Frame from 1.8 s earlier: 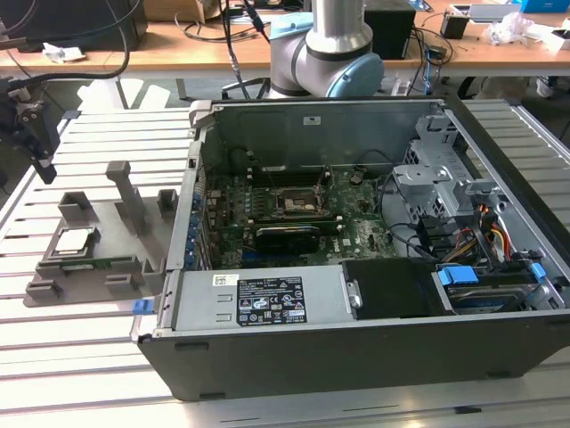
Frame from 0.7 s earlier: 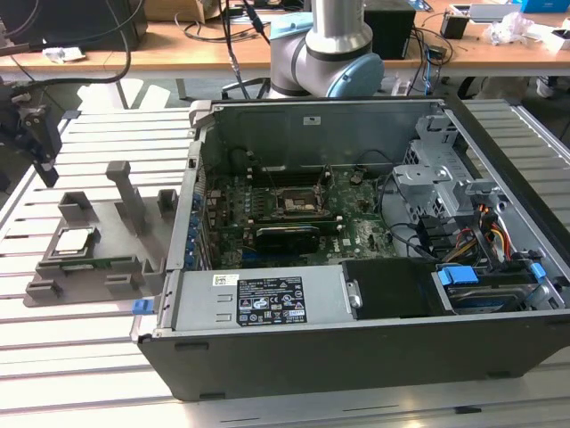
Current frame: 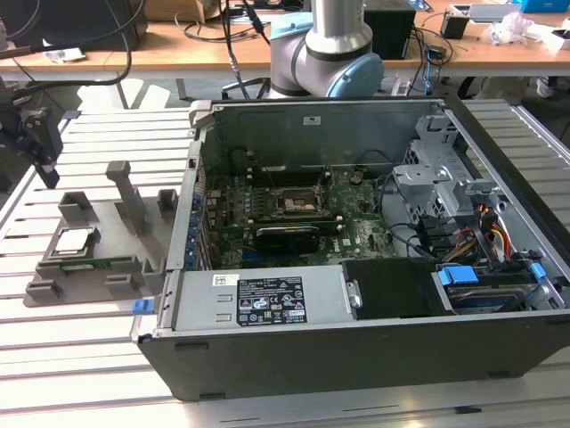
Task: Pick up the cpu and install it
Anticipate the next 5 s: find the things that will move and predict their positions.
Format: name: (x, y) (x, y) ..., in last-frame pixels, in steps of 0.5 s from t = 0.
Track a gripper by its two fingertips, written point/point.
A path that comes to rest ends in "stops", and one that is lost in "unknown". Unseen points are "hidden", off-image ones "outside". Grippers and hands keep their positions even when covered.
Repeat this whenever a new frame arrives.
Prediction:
gripper: (55, 183)/(11, 187) (59, 189)/(15, 193) (61, 192)/(17, 196) (61, 193)/(18, 197) (62, 194)/(19, 198) (63, 195)/(20, 199) (63, 197)/(21, 200) stops

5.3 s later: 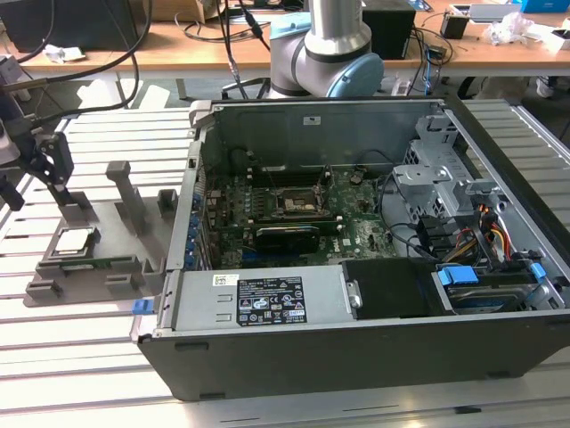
gripper: (66, 201)/(23, 204) (66, 201)/(24, 205) (67, 202)/(25, 206) (67, 203)/(25, 206) (68, 204)/(26, 207) (69, 206)/(27, 209) (70, 207)/(28, 210) (70, 208)/(29, 212) stops

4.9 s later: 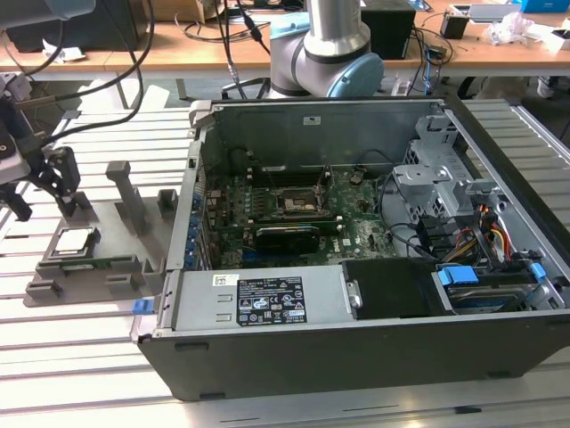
gripper: (72, 211)/(31, 215) (73, 212)/(32, 216) (74, 213)/(33, 217) (74, 214)/(34, 218) (75, 215)/(34, 219) (75, 216)/(35, 220) (77, 214)/(37, 218) (79, 214)/(40, 217) (80, 217)/(41, 221) (81, 219)/(42, 223) (84, 223)/(45, 227)

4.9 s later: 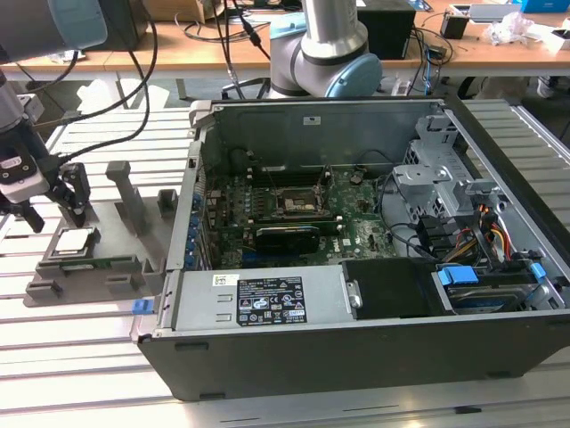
gripper: (83, 222)/(44, 226) (87, 228)/(49, 232) (89, 231)/(52, 235) (91, 235)/(54, 240) (93, 235)/(56, 240) (92, 236)/(56, 240) (93, 239)/(58, 242) stops

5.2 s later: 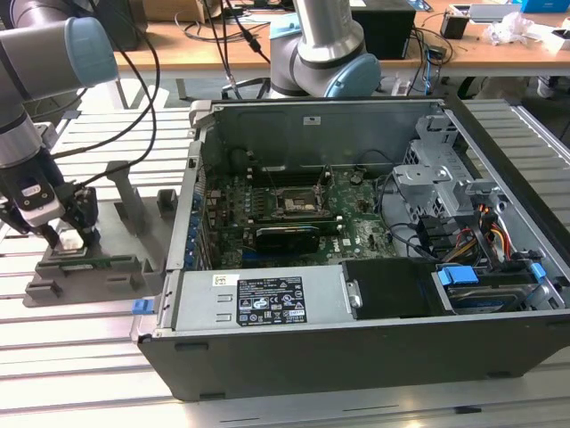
silver square CPU chip: (72, 240) (71, 238) (71, 238) (70, 237) (70, 237) (69, 235) (68, 234) (66, 232) (65, 230) stops
gripper: (90, 240)/(62, 243) (90, 239)/(61, 242) (89, 238)/(61, 241) (89, 237)/(60, 240) (88, 237)/(60, 240) (88, 236)/(59, 239) (87, 235)/(58, 238) (86, 233)/(57, 236) (85, 232)/(56, 235) (84, 230)/(55, 233) (83, 227)/(53, 231)

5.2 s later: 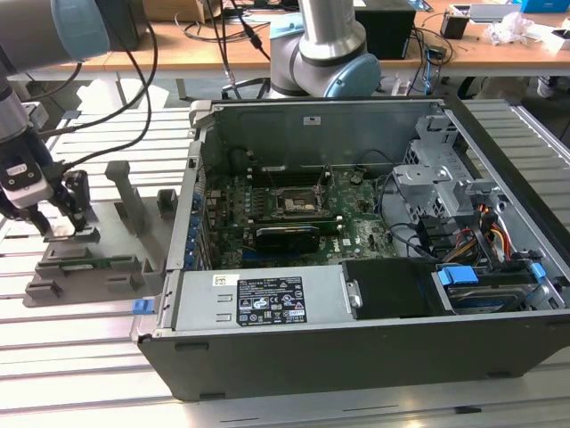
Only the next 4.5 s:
silver square CPU chip: (62, 226) (61, 224) (59, 222) (58, 220) (56, 218) (54, 214) (51, 210) (46, 204) (42, 197) (37, 190)
gripper: (82, 226)/(52, 229) (81, 224)/(51, 227) (80, 223)/(50, 226) (79, 221)/(48, 224) (77, 218)/(46, 221) (75, 215)/(44, 218) (73, 211)/(42, 214) (69, 205)/(37, 208) (65, 198)/(33, 202) (61, 192)/(28, 195)

